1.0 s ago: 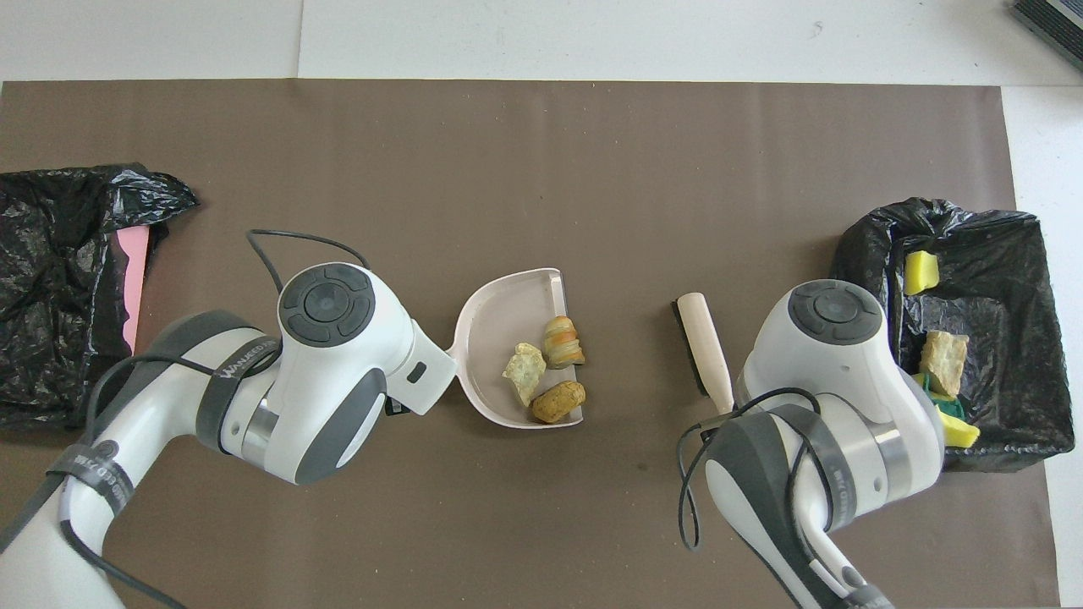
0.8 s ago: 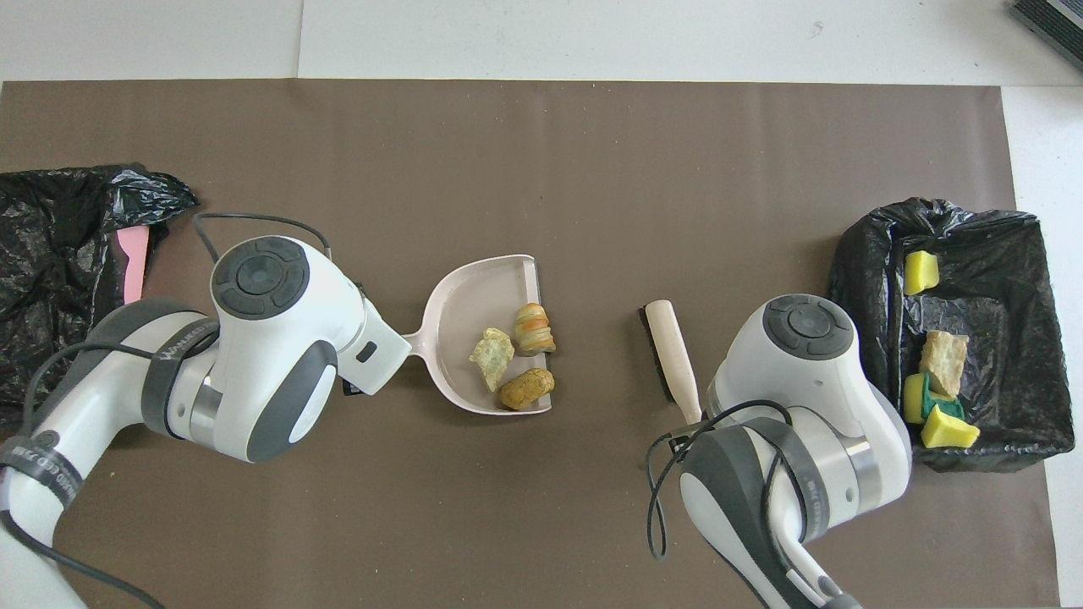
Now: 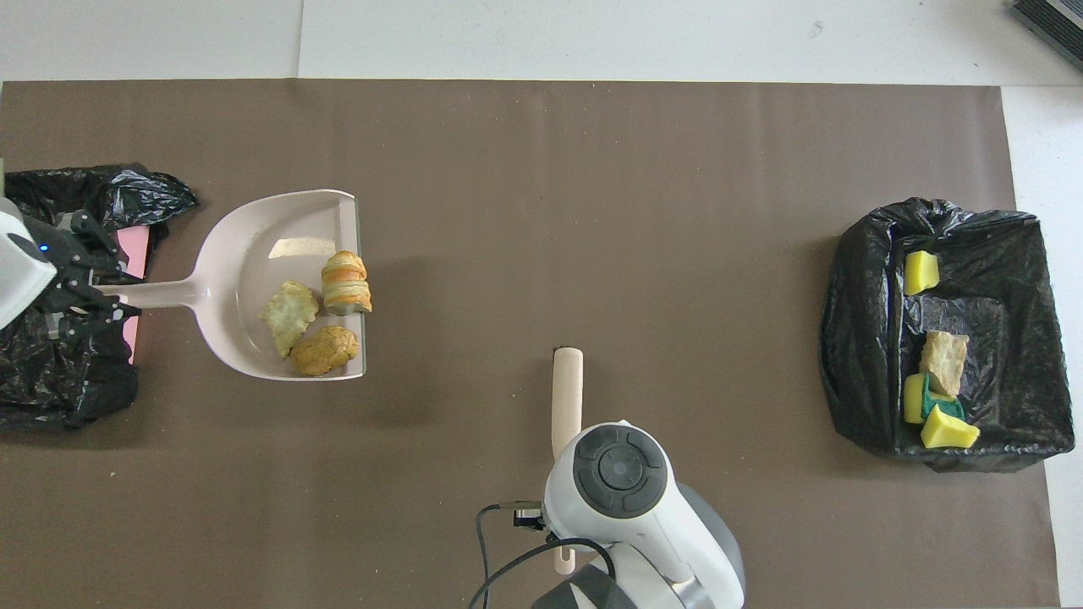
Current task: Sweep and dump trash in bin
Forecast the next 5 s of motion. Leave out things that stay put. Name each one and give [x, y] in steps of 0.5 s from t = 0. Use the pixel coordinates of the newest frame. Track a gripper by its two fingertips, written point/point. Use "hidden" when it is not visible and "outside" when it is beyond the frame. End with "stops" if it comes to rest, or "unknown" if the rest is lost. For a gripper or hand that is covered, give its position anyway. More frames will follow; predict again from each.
beige dustpan: [259, 286] [108, 293] [7, 318] [2, 352] hidden hidden hidden [37, 235] [167, 178] [334, 184] [451, 190]
beige hand brush: [567, 455] [571, 487] [570, 502] stops
pale yellow food piece: [289, 315] hidden hidden hidden [4, 330] [13, 317] [18, 317] [19, 318] [19, 318] hidden hidden
striped croissant piece: [345, 283] [161, 277] [3, 281] hidden hidden hidden hidden hidden hidden hidden hidden
golden brown nugget: [323, 350] [146, 347] [2, 354] hidden hidden [19, 370] [44, 369] stops
robot's left gripper: [134, 309]/[135, 284] outside outside outside outside outside outside outside [53, 266]/[31, 247] [288, 285]/[264, 275] [436, 284]/[414, 280]
robot's right gripper: [574, 522]/[555, 522] [579, 567]/[561, 568] [584, 567]/[560, 568] [594, 537]/[527, 538] [680, 407]/[610, 404] [803, 333]/[721, 327] [916, 301]/[819, 291] outside/[1014, 289] [1063, 313]/[963, 304] [984, 339]/[885, 334] [1046, 307]/[947, 296]

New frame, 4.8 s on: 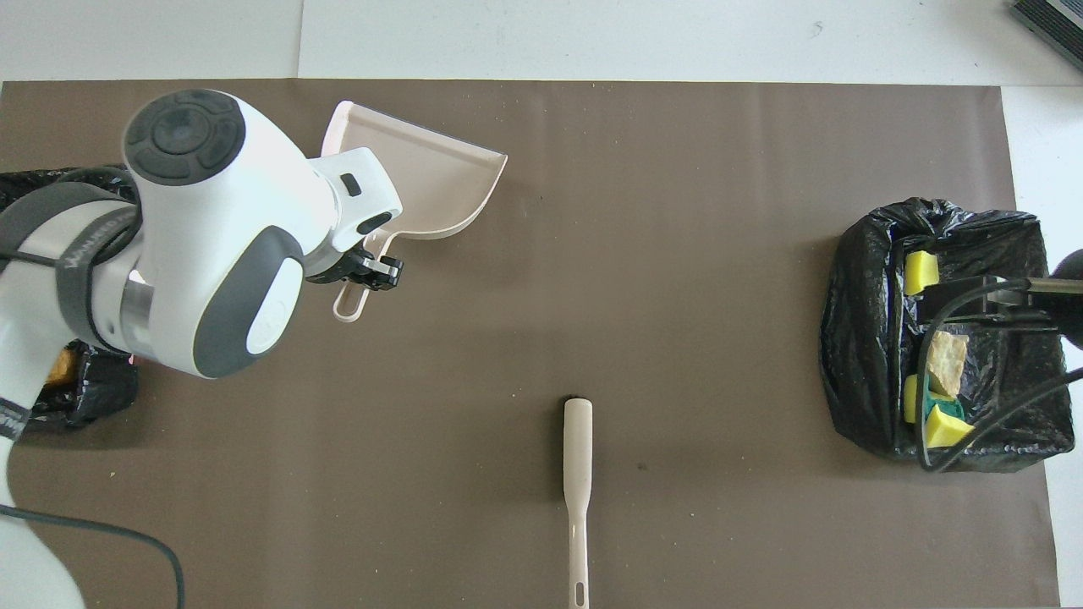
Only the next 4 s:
beige dustpan: [409, 184] [506, 198] [544, 205] [560, 206] stops
robot's left gripper: [374, 279]/[350, 273] [491, 285]/[469, 282] [559, 291]/[538, 291] [573, 282]/[552, 282] [570, 274]/[534, 275] [455, 242]/[380, 245] [236, 295]/[137, 295] [132, 348]/[19, 356] [98, 345]/outside
robot's right gripper: [1022, 321]/[923, 312] [1051, 304]/[953, 290] [1066, 299]/[963, 290] [1055, 300]/[955, 291] [1057, 301]/[958, 291] [1058, 301]/[960, 291] stops

